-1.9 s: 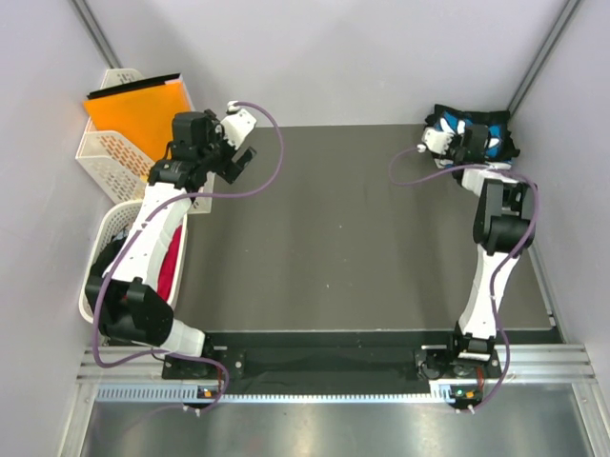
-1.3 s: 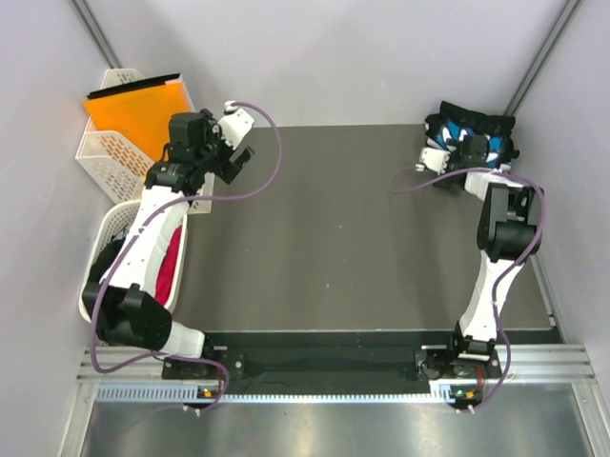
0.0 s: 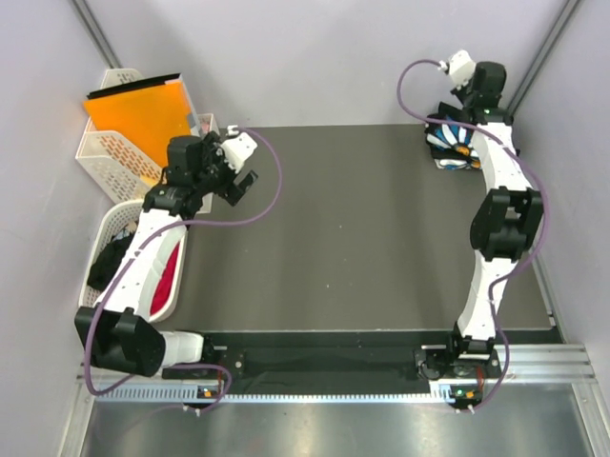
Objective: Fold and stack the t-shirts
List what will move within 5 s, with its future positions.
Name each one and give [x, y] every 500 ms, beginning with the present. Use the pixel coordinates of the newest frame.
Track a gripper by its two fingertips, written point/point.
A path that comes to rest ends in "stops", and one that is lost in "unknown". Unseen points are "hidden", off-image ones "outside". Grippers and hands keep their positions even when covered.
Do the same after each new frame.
robot's left gripper: [222, 159]/[247, 184] [226, 152]/[250, 177] [226, 147]/[250, 172] [216, 148]/[243, 172] [198, 159]/[232, 178] [190, 160]/[227, 177] [190, 162]/[227, 179] [197, 165]/[232, 183] [196, 165]/[231, 184] [195, 169]/[229, 189] [198, 160]/[228, 185]
robot's right gripper: [482, 92]/[482, 92] [465, 141]/[465, 141] [467, 137]/[467, 137] [447, 117]/[477, 93] [435, 139]/[468, 119] [432, 145]/[466, 122] [426, 152]/[458, 128] [443, 191]/[466, 162] [452, 177]/[468, 149] [480, 169]/[495, 144] [488, 174]/[501, 152]

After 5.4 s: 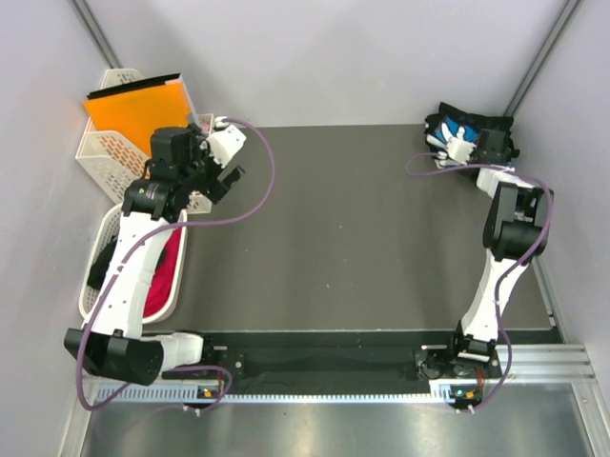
robot's left gripper: [195, 155]/[224, 181] [196, 154]/[225, 181] [198, 157]/[226, 184] [198, 159]/[226, 186] [199, 159]/[227, 186] [199, 159]/[227, 186] [214, 160]/[238, 189] [260, 183]/[276, 209] [307, 176]/[317, 195] [298, 169]/[313, 196] [280, 164]/[296, 194]
robot's right gripper: [493, 170]/[503, 153] [494, 161]/[497, 155] [494, 160]/[494, 160] [501, 151]/[501, 151] [516, 144]/[516, 144] [519, 169]/[525, 152] [503, 172]/[514, 153] [469, 153]/[481, 135] [467, 132]/[486, 117] [474, 123]/[497, 109] [469, 134]/[482, 115]

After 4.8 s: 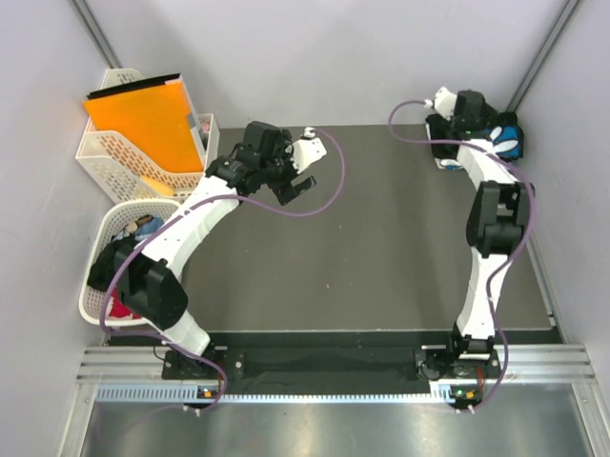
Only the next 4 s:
robot's left gripper: [282, 161]/[298, 191] [278, 162]/[293, 193] [275, 157]/[293, 187] [259, 142]/[286, 168] [210, 164]/[246, 184] [201, 169]/[238, 187] [199, 172]/[236, 188] [195, 169]/[234, 182] [194, 167]/[233, 179]
robot's right gripper: [474, 127]/[491, 109] [468, 137]/[475, 117] [474, 133]/[484, 113] [465, 103]/[499, 79] [446, 155]/[484, 135] [450, 170]/[489, 153] [447, 173]/[486, 157] stops

